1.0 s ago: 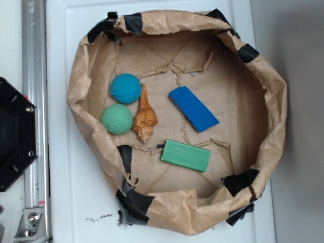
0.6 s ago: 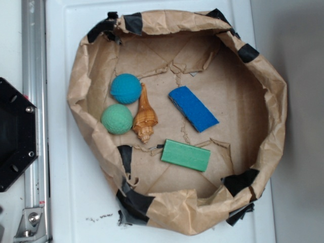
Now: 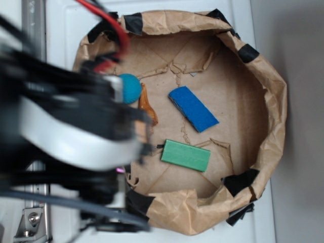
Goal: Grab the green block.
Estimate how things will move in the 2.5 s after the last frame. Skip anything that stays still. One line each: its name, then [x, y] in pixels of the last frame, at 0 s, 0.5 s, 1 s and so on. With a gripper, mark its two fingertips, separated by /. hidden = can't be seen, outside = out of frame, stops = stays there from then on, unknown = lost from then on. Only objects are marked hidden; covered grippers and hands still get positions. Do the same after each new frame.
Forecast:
green block: [186, 155] [186, 155] [186, 155] [176, 140] [167, 124] [159, 112]
black robot gripper: [96, 104]/[90, 165] [160, 102]/[152, 151] [188, 136]/[180, 171] [181, 122]/[173, 156] [174, 108]/[166, 141] [168, 97]/[160, 129]

